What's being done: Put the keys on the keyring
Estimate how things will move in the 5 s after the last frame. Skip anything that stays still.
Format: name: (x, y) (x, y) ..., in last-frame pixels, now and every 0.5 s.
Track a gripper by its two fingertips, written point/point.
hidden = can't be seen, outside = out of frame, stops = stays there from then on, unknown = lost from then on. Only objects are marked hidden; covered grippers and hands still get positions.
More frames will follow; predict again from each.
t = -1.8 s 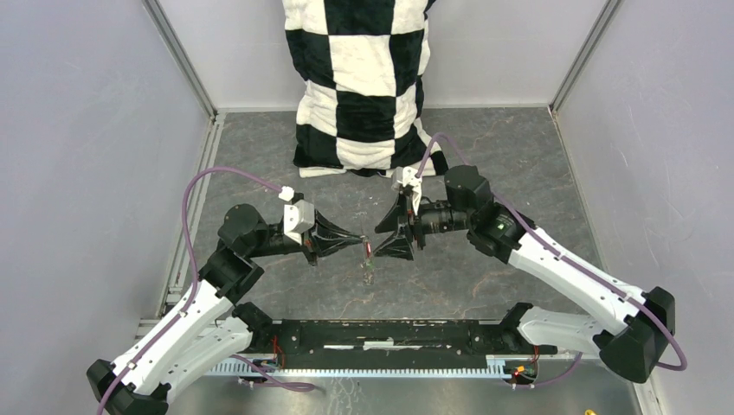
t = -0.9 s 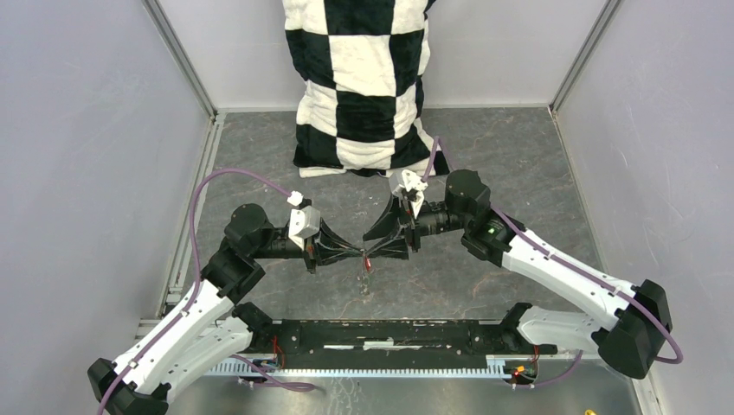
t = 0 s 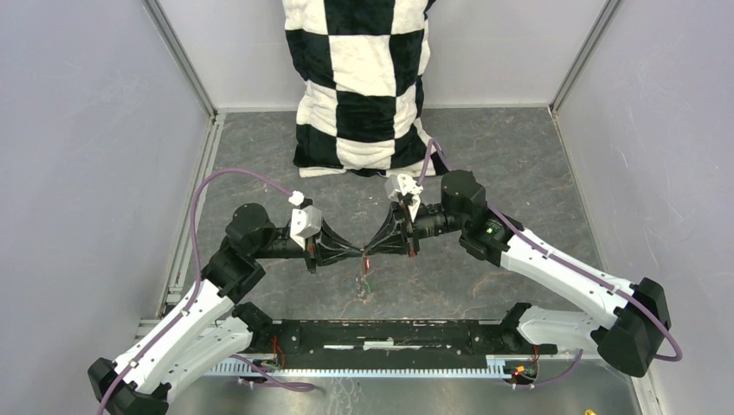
large metal keyring plate: (364, 275) (362, 277) (360, 276) (360, 272) (363, 273) (366, 266) (368, 259) (357, 262) (366, 254) (365, 264) (364, 271)
key with red tag: (367, 265) (366, 268) (364, 268) (363, 263) (366, 260) (368, 253) (370, 246) (369, 240) (369, 247) (369, 253) (368, 256)
key with green tag: (366, 288) (362, 285) (358, 277) (357, 272) (361, 277) (365, 277) (368, 277) (367, 273) (367, 272) (369, 286) (369, 291)
robot's left gripper: (362, 252)/(362, 252) (360, 252)/(359, 262) (357, 255)/(357, 262) (357, 259)/(357, 259) (363, 243)/(363, 243) (366, 240)/(366, 240) (365, 239)/(365, 239) (365, 237)/(365, 237) (365, 238)/(365, 238) (364, 245)/(364, 245) (364, 246)/(364, 246)
robot's right gripper: (365, 249)/(365, 249) (361, 253)/(361, 253) (357, 257)/(357, 257) (356, 258)/(356, 255) (378, 252)/(381, 231) (373, 248)/(373, 226) (371, 248)/(371, 232) (371, 241)/(371, 241) (374, 253)/(373, 245) (374, 244)/(373, 221) (370, 247)/(367, 232)

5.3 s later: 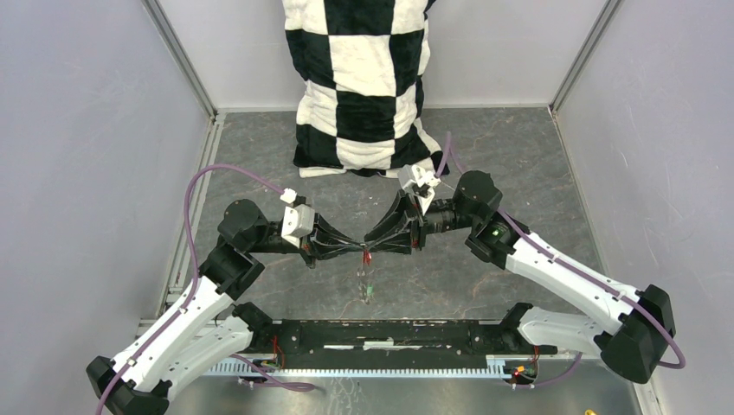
large metal keyring plate: (365, 272) (367, 269) (365, 274) (363, 278) (362, 275) (360, 275) (357, 275) (362, 260) (367, 243) (362, 238) (367, 249)
key with red tag: (367, 257) (366, 258) (365, 261) (368, 266) (366, 267) (364, 265) (356, 264) (361, 250) (372, 232) (373, 227) (371, 234)
key with green tag: (368, 291) (368, 277) (370, 280) (370, 291) (351, 283) (350, 285) (362, 285) (363, 278) (370, 264) (364, 259) (360, 275)
robot's left gripper: (364, 246)/(364, 246) (363, 242)/(363, 250) (357, 251)/(356, 258) (355, 248)/(355, 258) (356, 253)/(356, 257) (356, 256)/(356, 256) (354, 253)/(354, 253) (358, 243)/(358, 243) (365, 222)/(365, 222) (365, 220)/(365, 220) (364, 229)/(364, 229)
robot's right gripper: (367, 247)/(365, 239) (366, 244)/(366, 244) (361, 255)/(361, 255) (361, 258)/(361, 258) (359, 258)/(359, 258) (356, 258)/(356, 258) (355, 257)/(355, 255) (363, 259)/(363, 234) (376, 251)/(383, 223) (369, 239)/(377, 212) (377, 235)/(384, 208)

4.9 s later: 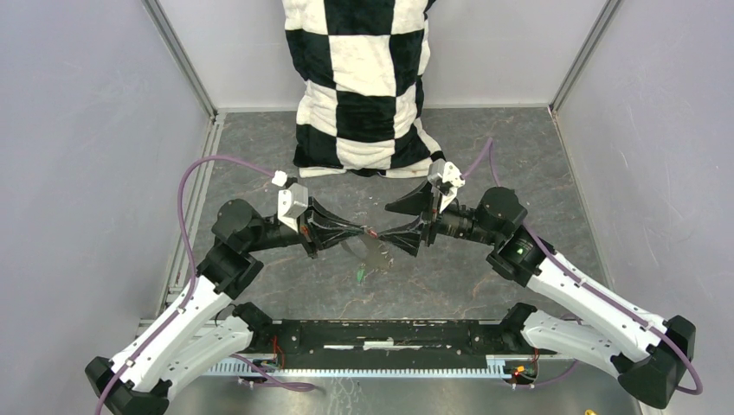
large metal keyring plate: (367, 249) (364, 251) (359, 255) (353, 247) (359, 245) (355, 240) (353, 234) (351, 243) (350, 245) (361, 253) (359, 257)
key with red tag: (372, 233) (368, 240) (367, 237) (366, 228) (364, 226) (358, 229) (357, 217) (358, 231) (359, 236) (359, 234) (358, 242)
key with green tag: (360, 275) (356, 276) (356, 275) (368, 273) (367, 274) (365, 262) (357, 249) (344, 244) (352, 250) (354, 274) hidden
robot's left gripper: (364, 228)/(364, 228) (362, 231)/(362, 231) (362, 227)/(362, 227) (360, 220)/(360, 220) (354, 212)/(354, 212) (355, 213)/(355, 213) (347, 209)/(347, 209) (351, 226)/(351, 226) stops
robot's right gripper: (377, 234)/(384, 208) (376, 241)/(380, 214) (365, 251)/(369, 224) (365, 231)/(372, 217) (369, 232)/(371, 227) (373, 242)/(380, 221) (363, 227)/(372, 203) (365, 230)/(368, 212) (364, 237)/(364, 221) (362, 232)/(362, 229) (362, 232)/(362, 232)

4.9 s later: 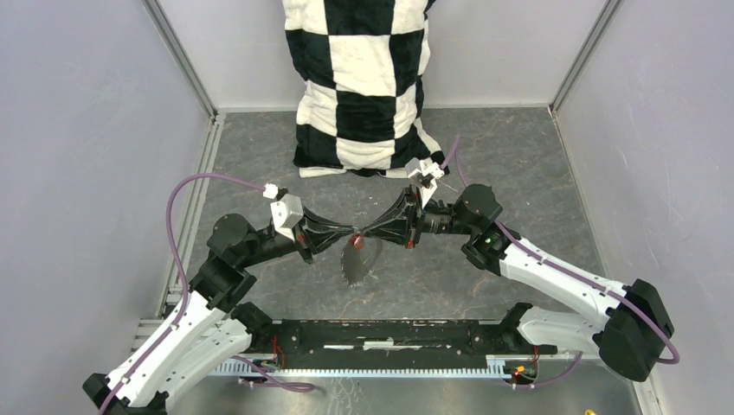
large metal keyring plate: (360, 259) (351, 244) (361, 256) (356, 245) (355, 246) (362, 257) (358, 257) (361, 257) (363, 266) (362, 267) (357, 248)
key with red tag: (358, 242) (357, 242) (362, 236) (358, 235) (360, 237) (359, 234) (361, 239) (366, 244) (366, 255) (365, 257) (363, 236)
key with green tag: hidden (345, 257) (367, 277) (364, 261) (353, 267) (365, 281) (363, 276) (365, 272) (374, 281) (361, 283) (353, 271)
robot's left gripper: (354, 226)/(354, 226) (354, 226)/(354, 226) (355, 224)/(355, 224) (355, 223)/(355, 223) (355, 224)/(355, 224) (355, 227)/(355, 227) (355, 227)/(355, 227) (358, 233)/(359, 239) (363, 245)/(363, 247) (361, 248)/(361, 248) (361, 224)/(361, 224)
robot's right gripper: (362, 232)/(362, 232) (363, 236)/(363, 236) (361, 235)/(361, 235) (356, 246)/(356, 246) (367, 232)/(370, 213) (361, 232)/(364, 213) (359, 226)/(359, 226) (365, 235)/(365, 235) (364, 247)/(364, 247) (363, 249)/(363, 248) (378, 242)/(382, 223)

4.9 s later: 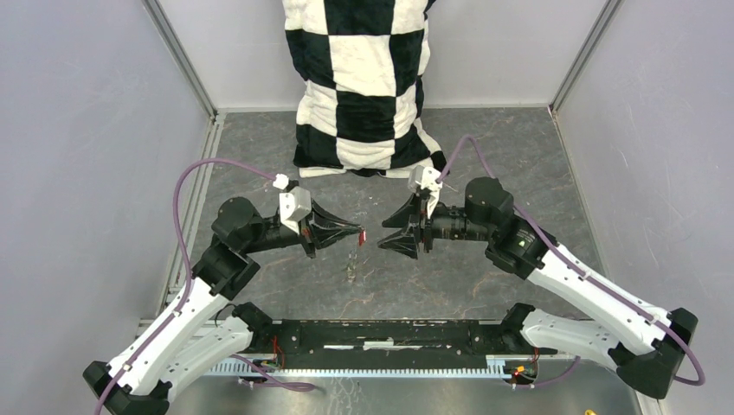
large metal keyring plate: (356, 250) (365, 236) (360, 239) (355, 241) (356, 239) (360, 241) (365, 249) (363, 250) (361, 242) (359, 230) (353, 222)
key with red tag: (362, 237) (365, 225) (365, 222) (367, 216) (370, 220) (371, 226) (369, 232) (368, 236) (362, 230) (358, 217) (357, 204)
key with green tag: (351, 273) (366, 260) (360, 261) (353, 264) (362, 261) (368, 262) (369, 269) (359, 268) (362, 268) (364, 249) (352, 239)
robot's left gripper: (361, 227)/(361, 227) (361, 214)/(361, 214) (361, 212)/(361, 212) (361, 212)/(361, 212) (359, 209)/(359, 209) (360, 214)/(360, 214) (362, 224)/(362, 224) (363, 229)/(363, 229) (360, 217)/(360, 217) (353, 196)/(353, 196) (350, 194)/(350, 194)
robot's right gripper: (378, 243)/(382, 225) (371, 234)/(378, 204) (365, 228)/(374, 200) (363, 221)/(368, 208) (372, 220)/(372, 220) (368, 233)/(368, 233) (365, 239)/(365, 239) (366, 235)/(366, 235) (378, 244)/(387, 215) (363, 255)/(376, 220) (346, 234)/(364, 205)

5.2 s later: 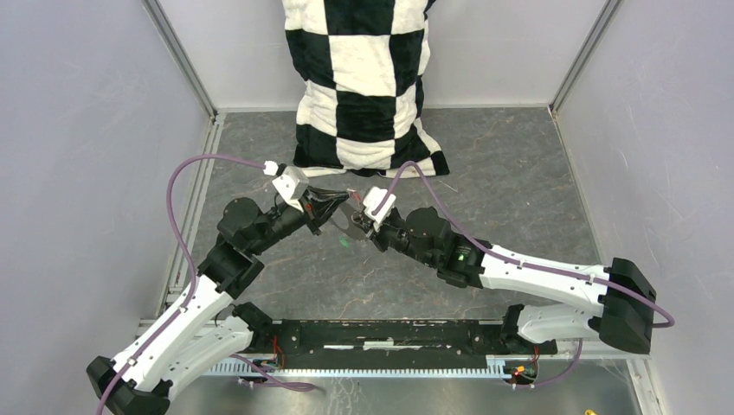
large metal keyring plate: (349, 220) hidden hidden (414, 222) (397, 224) (387, 227) stops
key with red tag: (357, 198) hidden hidden (397, 209) (379, 213) (369, 218) stops
key with green tag: (344, 241) hidden hidden (455, 226) (437, 227) (425, 229) stops
robot's left gripper: (349, 193)/(349, 193) (331, 171)/(358, 190) (297, 149)/(325, 159) (276, 172)/(304, 178) (277, 171)/(305, 178) (275, 173)/(303, 181) (268, 206)/(294, 210) (265, 206)/(292, 209) (266, 192)/(294, 194) stops
robot's right gripper: (355, 218)/(355, 218) (395, 218)/(395, 218) (454, 198)/(454, 198) (411, 216)/(411, 216) (358, 243)/(368, 226) (389, 218)/(414, 199) (488, 216)/(521, 218) (505, 212)/(538, 218) (501, 202)/(534, 205) stops

